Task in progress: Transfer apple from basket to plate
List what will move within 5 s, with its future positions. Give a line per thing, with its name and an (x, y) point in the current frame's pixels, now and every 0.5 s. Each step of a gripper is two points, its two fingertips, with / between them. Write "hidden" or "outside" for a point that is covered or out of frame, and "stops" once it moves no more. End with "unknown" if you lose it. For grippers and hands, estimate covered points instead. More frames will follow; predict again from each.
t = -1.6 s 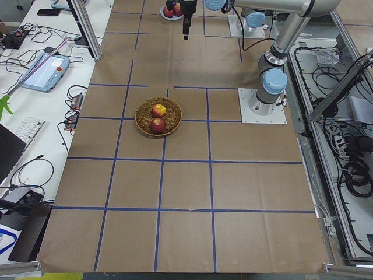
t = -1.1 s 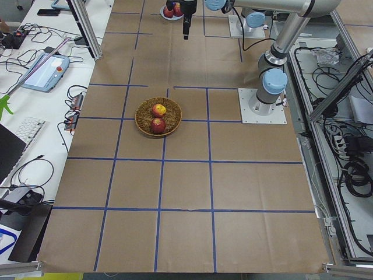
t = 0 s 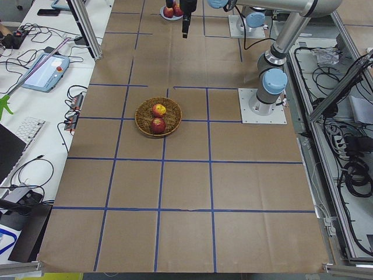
red-yellow apple: (159, 110) (159, 110) (159, 110) (159, 110) (159, 110) (159, 110) (159, 110) (159, 110) (164, 92) (170, 70) (175, 51)
robot's left gripper: (185, 38)/(187, 27) (183, 43)/(184, 32) (173, 59)/(177, 47) (161, 86)/(167, 74) (154, 101)/(162, 90) (154, 110)/(162, 100) (156, 117)/(165, 106) (156, 118)/(164, 108) (154, 109)/(159, 103) (163, 75)/(165, 69) (178, 55)/(178, 50)

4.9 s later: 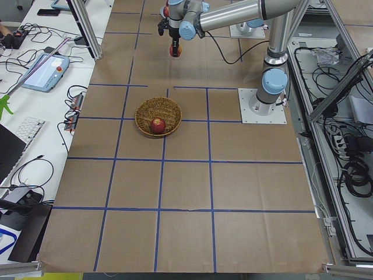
robot's left gripper: (177, 56)/(177, 51) (179, 55)/(179, 51) (174, 56)/(174, 51) (170, 58)/(171, 53) (171, 59)/(172, 54) (171, 59)/(172, 52) (171, 51)/(173, 43) (177, 46)/(180, 37) (184, 41)/(187, 30) (186, 39)/(189, 27) (191, 44)/(195, 32)
robot's right gripper: outside outside outside outside outside outside outside outside outside (172, 16)/(174, 7) (170, 38)/(172, 28)

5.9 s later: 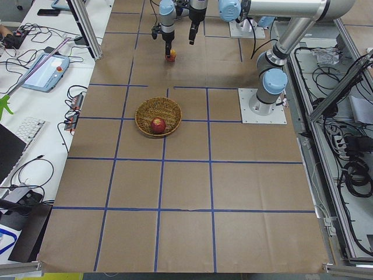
red-yellow apple: (170, 55) (170, 55) (168, 49) (166, 41) hidden hidden hidden hidden hidden hidden hidden
robot's left gripper: (191, 45)/(195, 33) (181, 40)/(186, 29) (178, 39)/(182, 29) (178, 43)/(182, 32) (178, 46)/(183, 35) (184, 46)/(188, 36) stops
robot's right gripper: (170, 58)/(171, 49) (172, 60)/(173, 51) (171, 57)/(171, 52) (166, 35)/(167, 30) (165, 8)/(165, 3) outside outside (175, 3)/outside (176, 3)/outside outside outside

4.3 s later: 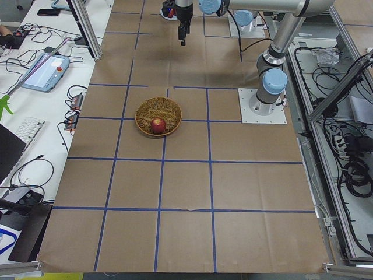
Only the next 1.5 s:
robot's right gripper: (175, 0)/outside outside outside outside

